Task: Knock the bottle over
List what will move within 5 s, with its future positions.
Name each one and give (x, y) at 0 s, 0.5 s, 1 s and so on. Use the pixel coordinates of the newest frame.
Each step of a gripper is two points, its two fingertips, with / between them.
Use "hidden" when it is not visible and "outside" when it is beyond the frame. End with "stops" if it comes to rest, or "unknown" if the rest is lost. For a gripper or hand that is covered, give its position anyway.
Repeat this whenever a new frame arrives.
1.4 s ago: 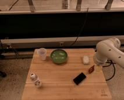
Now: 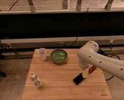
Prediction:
robot's right gripper: (84, 75)/(78, 61) (78, 77)/(72, 63) (74, 79)/(66, 65) (69, 80)/(62, 66) (66, 80)/(60, 69) (64, 79)/(60, 72) (61, 77)/(61, 76) (60, 79)/(59, 78) (57, 80)/(57, 79) (53, 82)/(53, 81) (48, 83)/(47, 82)

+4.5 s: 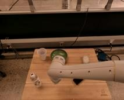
robot's right gripper: (53, 82)/(53, 81) (48, 83)/(47, 82) (41, 83)/(41, 83) (36, 83)/(36, 83) (37, 83)/(36, 83) (36, 83)/(35, 82) (35, 83)/(34, 82) (34, 82)/(34, 82) (34, 82)/(33, 81) (33, 81)/(32, 81) (32, 81)/(31, 80)

